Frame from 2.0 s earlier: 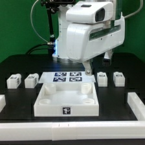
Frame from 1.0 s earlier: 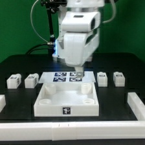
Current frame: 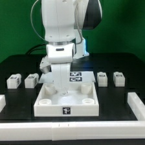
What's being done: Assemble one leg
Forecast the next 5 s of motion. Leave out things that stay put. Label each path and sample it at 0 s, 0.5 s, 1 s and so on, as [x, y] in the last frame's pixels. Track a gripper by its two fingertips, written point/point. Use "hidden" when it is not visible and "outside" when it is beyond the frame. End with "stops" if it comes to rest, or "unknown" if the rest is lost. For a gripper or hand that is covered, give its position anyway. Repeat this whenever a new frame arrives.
white square tabletop: [67, 99] [68, 101] [68, 101] [101, 107] [106, 110] stops
gripper: [64, 95]/[64, 85] [64, 90]/[64, 89] [64, 90]/[64, 89] [92, 96]/[92, 95] [95, 99]/[95, 98] [96, 103]/[94, 94] [95, 103]/[94, 93] [102, 80]/[108, 73] [112, 76]/[128, 72] [113, 75]/[132, 72] [112, 75]/[131, 73]

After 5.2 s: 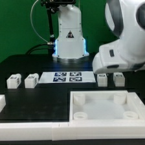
white table leg with tags: [119, 79] [119, 79] [120, 79] [122, 70] [124, 56] [128, 52] [131, 49] [137, 49] [134, 64] [130, 85] [132, 95]
gripper: [112, 74]/[131, 72] [112, 79]/[130, 78] [117, 79]/[125, 79] [117, 74]/[125, 73] [118, 52]/[127, 52] [122, 42]/[133, 40] [126, 43]/[138, 42] [134, 41]/outside [126, 53]/[139, 52] [122, 83]/[134, 81] [126, 90]/[138, 88]

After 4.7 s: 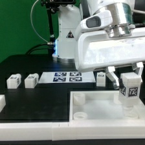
white table leg with tags: [130, 92] [133, 96] [133, 100] [133, 102] [133, 102] [133, 102] [133, 102] [131, 102] [130, 101] [131, 101] [133, 101]
gripper: [123, 87]/[135, 85] [126, 91]/[137, 89] [126, 97]/[137, 95] [120, 98]/[143, 94] [119, 97]/outside [126, 94]/outside [116, 100]/[144, 91] [124, 98]/[139, 95] [123, 95]/[136, 97] [125, 93]/[133, 97] [119, 95]/outside

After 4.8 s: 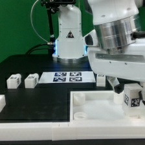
gripper: [121, 93]/[142, 98] [119, 97]/outside [126, 96]/outside [128, 95]/[139, 98] [128, 95]/[140, 99] [118, 95]/outside [120, 99]/[142, 91] [126, 96]/[139, 94] [126, 93]/[137, 96] [128, 91]/[136, 97] [119, 94]/outside

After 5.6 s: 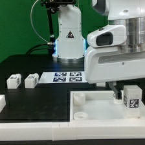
white table leg with tags: [133, 103] [132, 103] [132, 103] [132, 103] [132, 103] [132, 103] [132, 103] [132, 103] [132, 103] [131, 103] [129, 103]
gripper: [119, 99]/outside [126, 97]/[140, 98] [130, 96]/[137, 101] [133, 95]/[138, 102] [124, 95]/[141, 104] [119, 98]/outside [124, 99]/outside [128, 97]/[140, 100] [137, 98]/[138, 104] [138, 97]/[138, 106] [136, 83]/[141, 95]

